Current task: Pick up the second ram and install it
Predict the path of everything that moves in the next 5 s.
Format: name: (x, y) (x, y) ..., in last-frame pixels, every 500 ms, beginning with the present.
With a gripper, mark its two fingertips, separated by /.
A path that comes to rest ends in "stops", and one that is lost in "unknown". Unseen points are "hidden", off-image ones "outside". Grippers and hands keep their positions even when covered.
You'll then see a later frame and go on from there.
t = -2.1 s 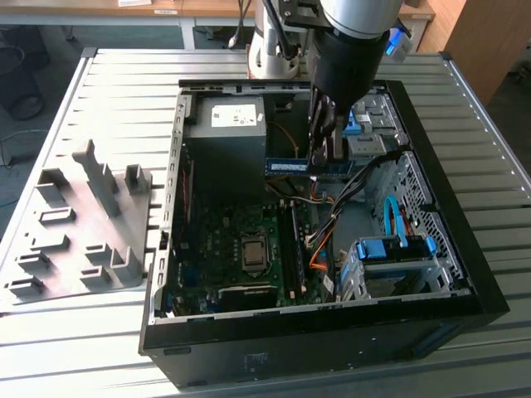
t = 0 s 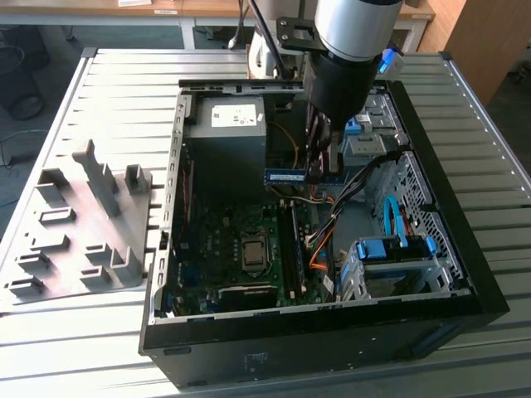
blue RAM stick: (307, 177) (302, 184) (296, 191) (291, 198) (285, 205) stops
black two-finger gripper: (314, 180)/(313, 174) (308, 187)/(308, 181) (303, 194)/(303, 188) (298, 200)/(298, 195) (293, 207)/(293, 201) stops

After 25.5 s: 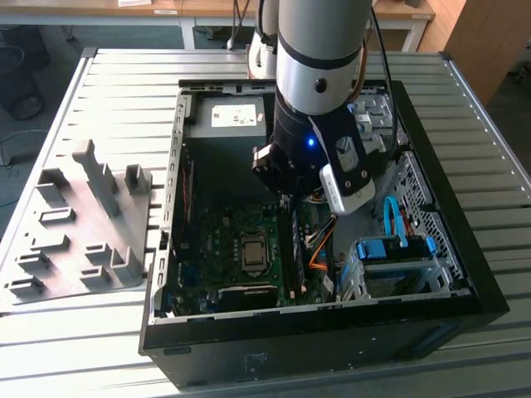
blue RAM stick: (292, 201) (293, 204) (293, 205) (293, 206) (293, 207) (292, 208) (292, 210) stops
black two-finger gripper: (287, 197)/(295, 196) (288, 199)/(296, 198) (288, 200)/(296, 199) (288, 201)/(296, 200) (288, 202)/(296, 201) (287, 203)/(295, 203) (287, 205)/(295, 204) stops

